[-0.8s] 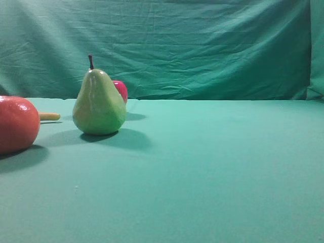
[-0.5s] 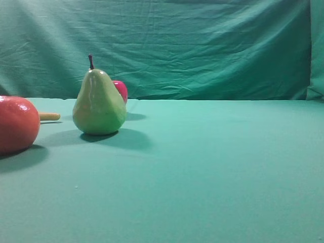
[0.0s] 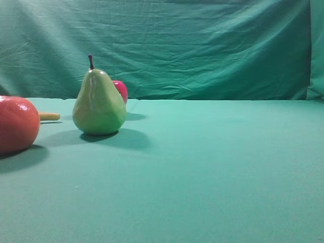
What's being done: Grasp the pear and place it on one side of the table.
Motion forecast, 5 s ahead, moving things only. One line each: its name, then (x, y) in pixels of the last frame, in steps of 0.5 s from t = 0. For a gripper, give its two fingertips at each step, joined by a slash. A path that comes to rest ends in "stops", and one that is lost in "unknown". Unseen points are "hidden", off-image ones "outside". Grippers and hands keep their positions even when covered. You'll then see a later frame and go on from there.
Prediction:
green pear: (99, 104) (99, 104) (99, 104) (99, 104) (99, 104) (99, 104) (99, 104) (106, 93) (146, 71) (280, 53) (298, 89)
black robot gripper: outside outside outside outside outside outside (69, 70)/(123, 63) (79, 88)/(126, 76) (125, 77)/(165, 65) (257, 57)/(302, 46) (276, 96)/(321, 84)

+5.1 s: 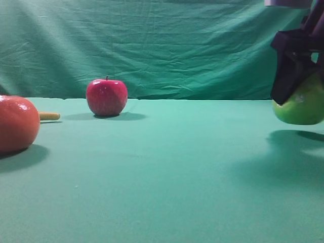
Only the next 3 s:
green pear: (301, 95) (301, 106) stops
black robot gripper: (278, 102)/(323, 90) (265, 84)/(317, 80) outside outside outside outside outside

